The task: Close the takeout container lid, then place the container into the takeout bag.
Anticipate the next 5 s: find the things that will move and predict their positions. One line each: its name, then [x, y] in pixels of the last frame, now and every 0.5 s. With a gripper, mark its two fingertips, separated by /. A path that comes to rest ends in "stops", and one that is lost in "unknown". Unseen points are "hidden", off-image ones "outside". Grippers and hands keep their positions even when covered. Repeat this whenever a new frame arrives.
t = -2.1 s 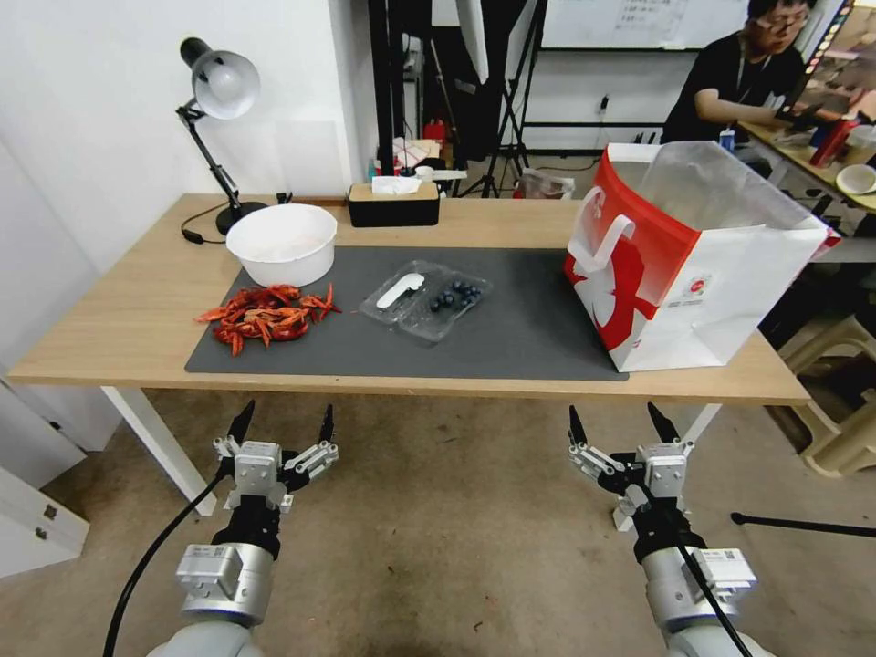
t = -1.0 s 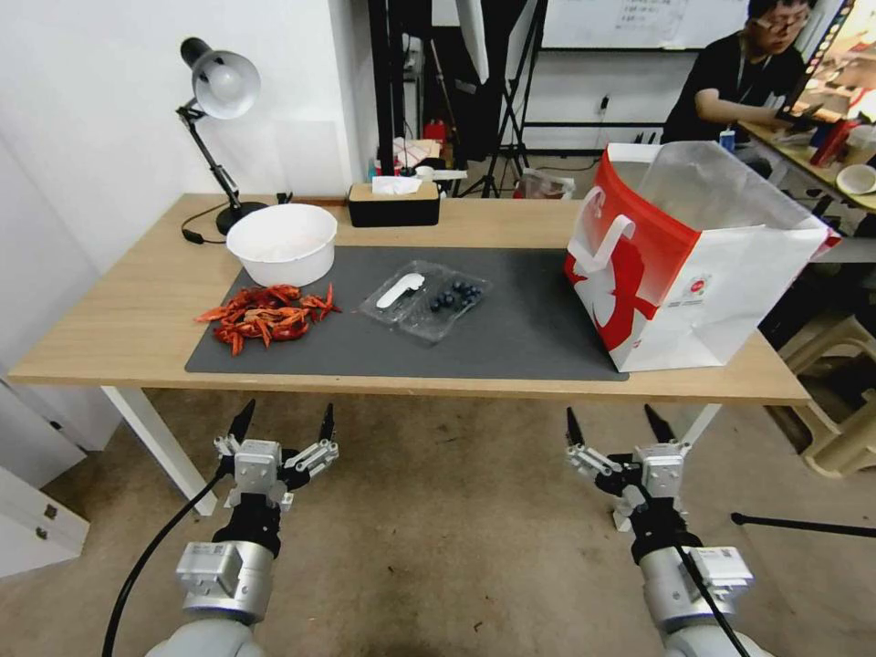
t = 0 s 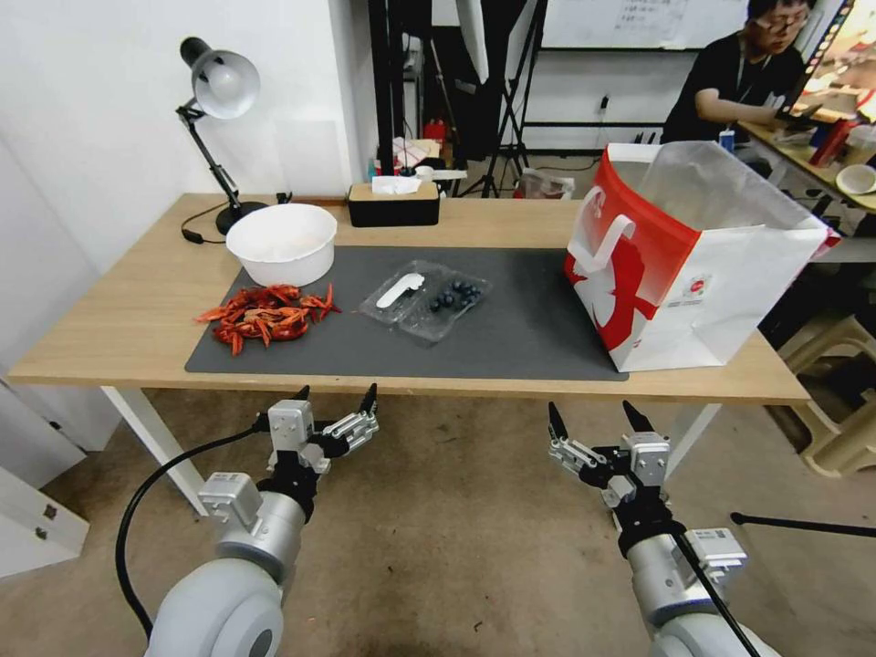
robot's left gripper: [311, 389]/[375, 386] [306, 393]/[370, 391] [300, 397]/[364, 394] [290, 402]/[353, 399] [283, 413]/[345, 408] [282, 416]/[344, 410] [281, 416]/[343, 411] [283, 414]/[344, 409] stops
robot's right gripper: [622, 403]/[551, 406] [619, 406]/[549, 409] [610, 391]/[542, 396] [549, 330]/[487, 340] [508, 295]/[450, 301] [486, 303]/[431, 309] [483, 316]/[429, 319] [492, 324]/[438, 323] [503, 330]/[449, 325] [519, 331]/[466, 324] [536, 328]/[482, 320]

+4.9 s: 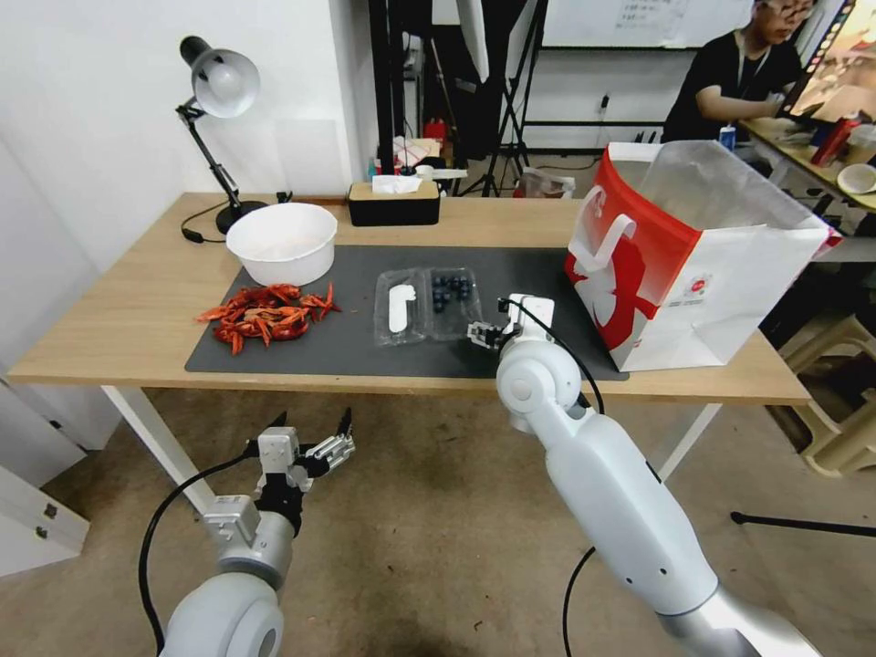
clear plastic blueberry container: [428, 304] [430, 305] [431, 307] [431, 307] [431, 307] [431, 307] [431, 307] [431, 307] [433, 304] [442, 293] [455, 290]
robot's left gripper: [289, 415]/[350, 410] [287, 410]/[348, 406] [309, 404]/[367, 397] [357, 375]/[395, 345] [413, 355]/[444, 315] [427, 349]/[459, 309] [425, 350]/[457, 310] [419, 350]/[450, 310] [417, 343]/[445, 300] [415, 299]/[442, 261] [460, 288]/[492, 253]
robot's right gripper: [535, 329]/[481, 321] [537, 294]/[480, 290] [583, 319]/[520, 337] [604, 404]/[541, 423] [595, 417]/[532, 436] [600, 416]/[537, 434] [600, 417]/[536, 435] [599, 421]/[536, 438] [598, 426]/[535, 444] [596, 431]/[532, 449] [593, 435]/[529, 454]

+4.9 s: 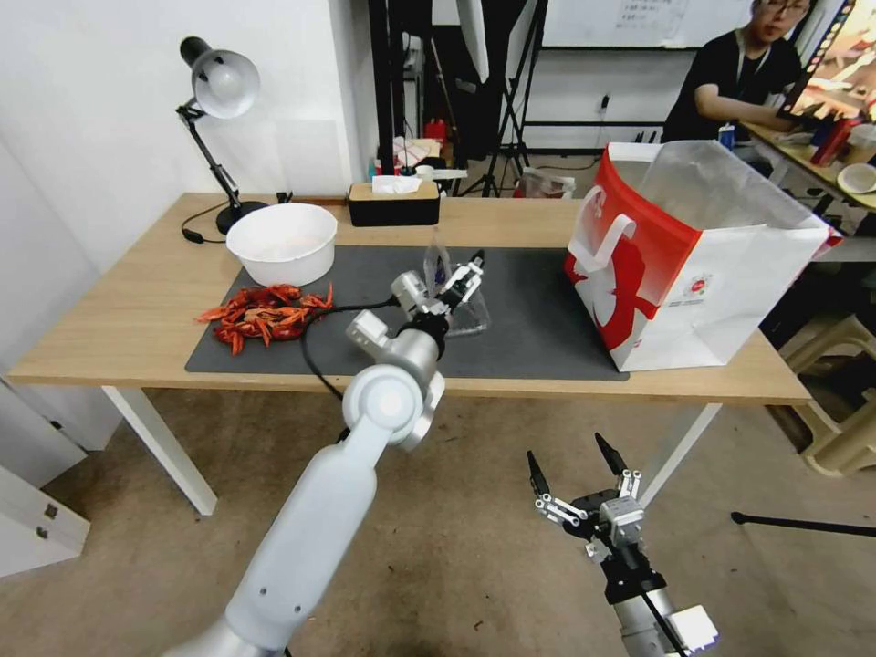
clear plastic blueberry container: [454, 290] [457, 292] [457, 292] [458, 293] [457, 293] [456, 292] [455, 294] [459, 295] [454, 287] [463, 245] [464, 208]
robot's left gripper: [454, 287]/[485, 252] [471, 299]/[497, 278] [463, 306]/[467, 304] [462, 309]/[462, 309] [459, 310]/[459, 310] [452, 308]/[452, 308] [450, 306]/[450, 306] [445, 302]/[446, 302] [399, 294]/[401, 293] [339, 314]/[372, 314] [281, 381]/[338, 378]
robot's right gripper: [594, 435]/[530, 454] [603, 406]/[541, 417] [580, 302]/[558, 272] [525, 284]/[493, 255] [499, 301]/[460, 280] [495, 303]/[456, 281] [480, 303]/[462, 291] [476, 298]/[476, 298] [465, 284]/[465, 284] [480, 240]/[480, 240] [481, 211]/[480, 211]

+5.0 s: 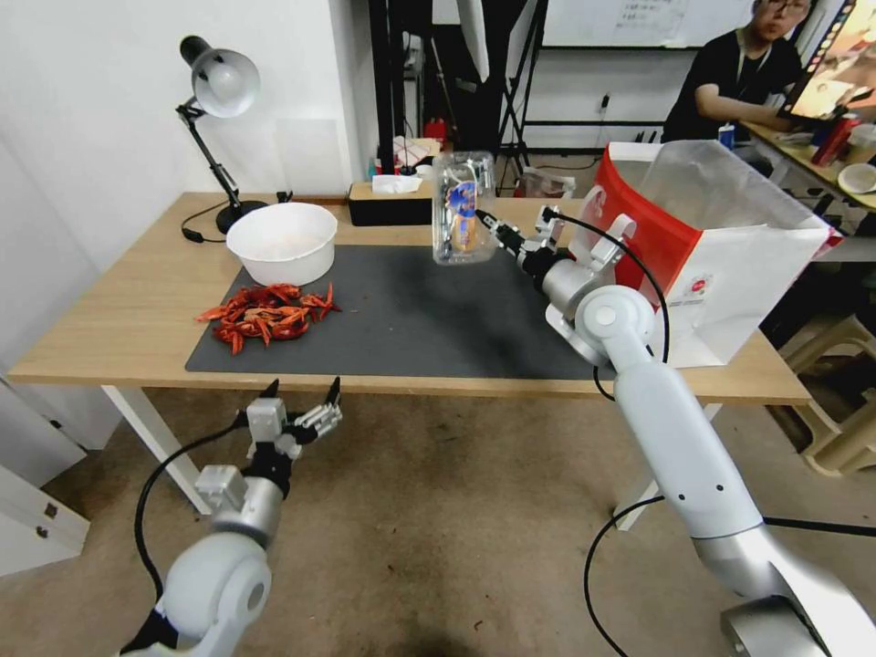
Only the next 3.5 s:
clear plastic blueberry container: [464, 208] [521, 120] [712, 73] hidden hidden hidden hidden hidden
robot's left gripper: [281, 381]/[338, 378] [287, 402]/[345, 399] [297, 407]/[354, 404] [304, 407]/[361, 404] [301, 405]/[358, 402] [305, 401]/[362, 399] [298, 397]/[355, 393] [281, 392]/[342, 393]
robot's right gripper: [481, 211]/[480, 211] [537, 134]/[537, 134] [729, 87]/[729, 87] [749, 135]/[737, 131] [756, 150]/[706, 134] [719, 164]/[650, 159] [707, 261]/[634, 269] [659, 405]/[593, 410]

